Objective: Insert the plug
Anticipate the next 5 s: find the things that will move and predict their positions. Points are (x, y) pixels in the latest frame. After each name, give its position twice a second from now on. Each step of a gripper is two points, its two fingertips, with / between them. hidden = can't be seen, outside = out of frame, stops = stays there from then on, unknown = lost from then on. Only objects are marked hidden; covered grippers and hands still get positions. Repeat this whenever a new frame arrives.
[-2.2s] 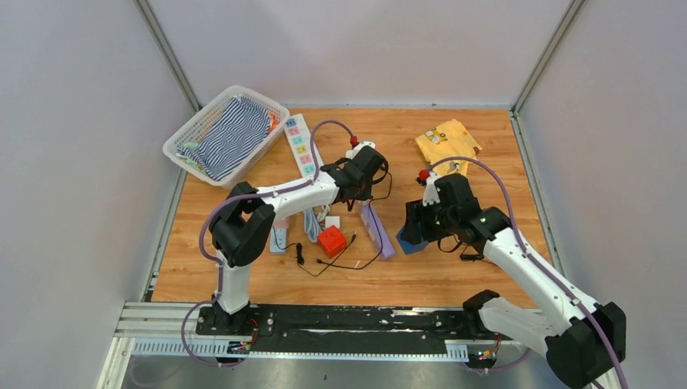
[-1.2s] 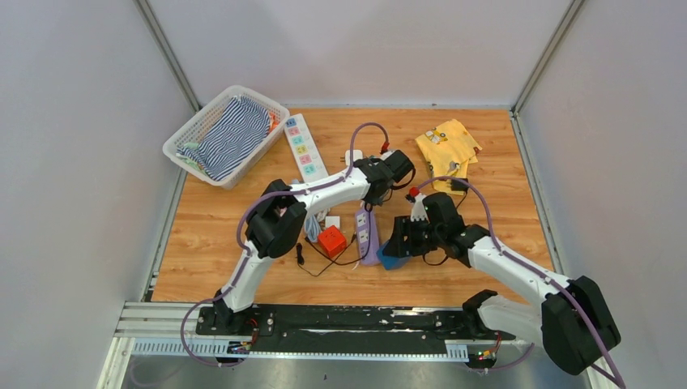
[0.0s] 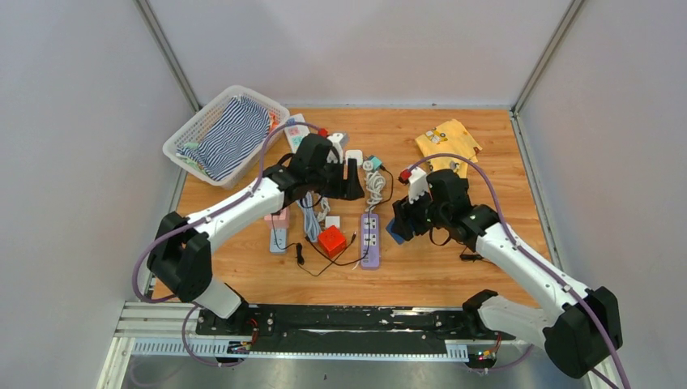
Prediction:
blue cube adapter: (399, 230) (382, 227) (372, 225) (370, 223) (369, 221) (369, 219) stops
robot's left gripper: (346, 191)/(364, 193) (326, 206)/(343, 208) (326, 221)/(340, 223) (328, 226)/(342, 226) (328, 227)/(342, 227) (324, 219)/(339, 221) (307, 206)/(329, 215) (280, 197)/(309, 210) (273, 198)/(302, 210) stops
robot's right gripper: (393, 228)/(407, 217) (378, 235)/(385, 218) (360, 227)/(363, 208) (354, 218)/(357, 199) (365, 219)/(364, 199) (366, 227)/(362, 208) stops

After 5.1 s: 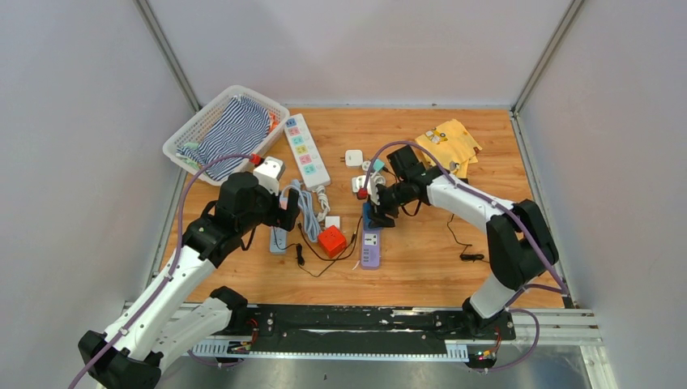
blue cube adapter: (372, 216) (374, 216) (375, 217) (375, 219) (376, 223) (378, 224) stops
purple power strip: (369, 240) (370, 240) (371, 242) (373, 244) (375, 249) (378, 250) stops
robot's left gripper: (269, 197)/(299, 209) (269, 197)/(299, 209) (268, 197)/(299, 209) (268, 197)/(299, 209) (268, 198)/(299, 209) (279, 203)/(307, 215) (301, 207)/(323, 217) (302, 207)/(324, 217) (293, 205)/(317, 217) (290, 202)/(314, 215) (288, 202)/(314, 215)
robot's right gripper: (370, 226)/(367, 208) (370, 226)/(369, 208) (370, 227)/(369, 209) (371, 230)/(370, 211) (372, 235)/(371, 217) (375, 236)/(373, 218) (377, 234)/(375, 214) (378, 232)/(376, 214) (383, 232)/(382, 213) (381, 233)/(379, 214) (378, 236)/(375, 218)

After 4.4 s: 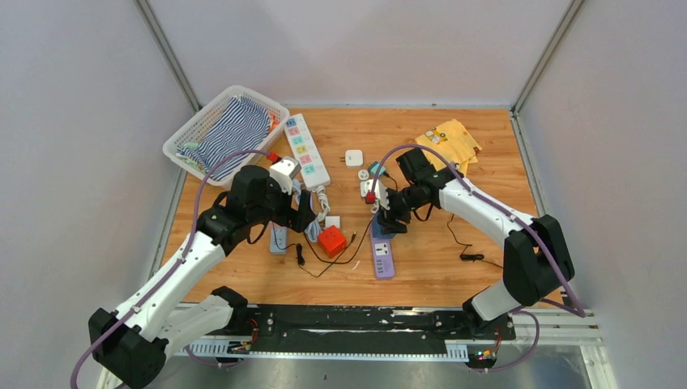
robot's left gripper: (290, 203)/(315, 215) (289, 202)/(314, 215) (288, 201)/(313, 215) (287, 201)/(313, 214) (287, 201)/(312, 214) (283, 198)/(310, 212) (286, 200)/(312, 212) (328, 209)/(346, 218) (352, 226)/(367, 236) (361, 232)/(369, 237) (365, 208)/(365, 208)
robot's right gripper: (381, 233)/(379, 214) (378, 235)/(375, 217) (379, 236)/(375, 218) (382, 235)/(380, 209) (384, 210)/(384, 210) (386, 221)/(386, 221) (387, 220)/(387, 220) (385, 211)/(413, 205) (403, 209)/(433, 204) (406, 212)/(434, 209) (397, 202)/(427, 200)

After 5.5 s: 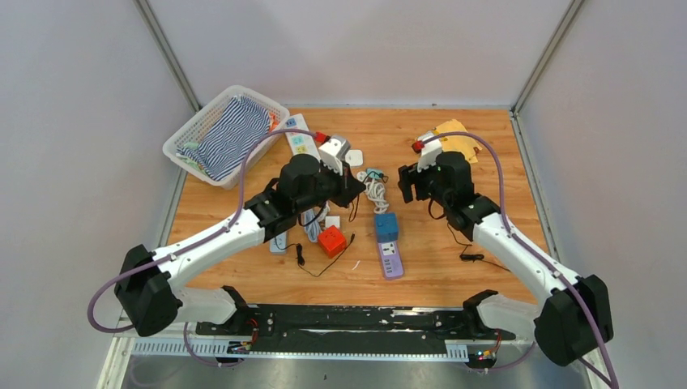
teal plug with black cable: (375, 173) (374, 173) (374, 173) (375, 173) (373, 170) (376, 167) (380, 176) (380, 179) (377, 178) (383, 160) (392, 140)
robot's left gripper: (365, 184)/(365, 185) (355, 170)/(355, 170) (357, 161)/(357, 161) (361, 156)/(361, 156) (362, 156)/(362, 156) (359, 154)/(360, 154) (360, 154)/(360, 154) (346, 160)/(351, 160) (329, 167)/(337, 167) (309, 173)/(326, 175) (287, 170)/(316, 180)
robot's right gripper: (400, 182)/(422, 172) (399, 188)/(408, 167) (386, 183)/(388, 164) (379, 182)/(381, 164) (373, 169)/(373, 168) (377, 172)/(379, 161) (375, 181)/(378, 166) (374, 180)/(375, 165) (369, 178)/(368, 166) (369, 164)/(370, 158) (393, 143)/(398, 139)

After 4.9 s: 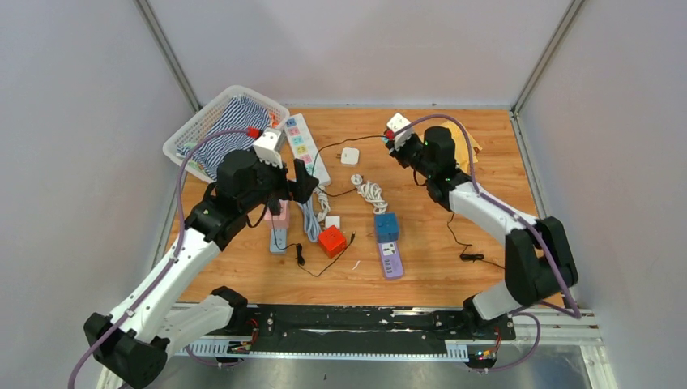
teal plug with black cable: (392, 140) hidden hidden hidden (419, 225) (408, 240) (402, 241) (397, 242) (396, 241) (396, 243) hidden
robot's left gripper: (289, 170)/(318, 179) (280, 180)/(309, 191) (277, 185)/(306, 197) (280, 188)/(309, 200) (301, 189)/(324, 201) (302, 190)/(325, 201) (298, 191)/(322, 202) (292, 192)/(317, 204) stops
robot's right gripper: (388, 143)/(392, 139) (476, 135)/(482, 135) (490, 166)/(496, 167) (440, 202)/(446, 202) (420, 224)/(426, 224) (409, 237)/(414, 236) (403, 239)/(408, 238) (399, 241)/(404, 240) (397, 239)/(402, 238) (395, 242)/(401, 242) (391, 244)/(397, 243)

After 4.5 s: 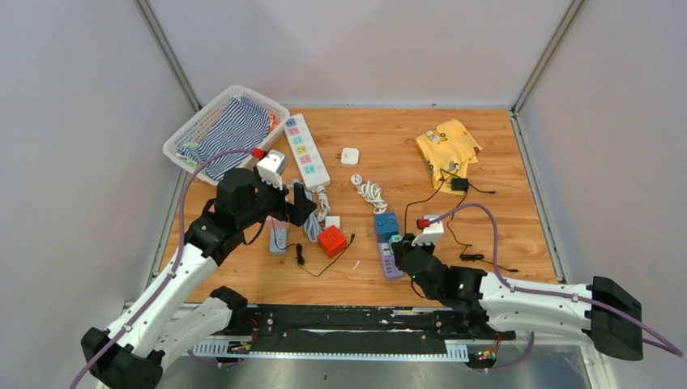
robot's left gripper: (290, 191)/(316, 204) (289, 191)/(315, 203) (287, 189)/(314, 202) (286, 189)/(313, 201) (283, 194)/(311, 205) (253, 187)/(286, 196) (244, 188)/(279, 195) (252, 187)/(285, 196) (247, 187)/(281, 196) (238, 187)/(273, 194) (237, 187)/(272, 195)
robot's right gripper: (395, 242)/(401, 242) (391, 244)/(397, 243) (391, 244)/(397, 243) (383, 243)/(409, 235) (361, 244)/(387, 225) (324, 252)/(342, 230) (326, 256)/(342, 236) (333, 243)/(338, 236) (329, 253)/(329, 223) (327, 251)/(317, 225) (330, 250)/(321, 229)

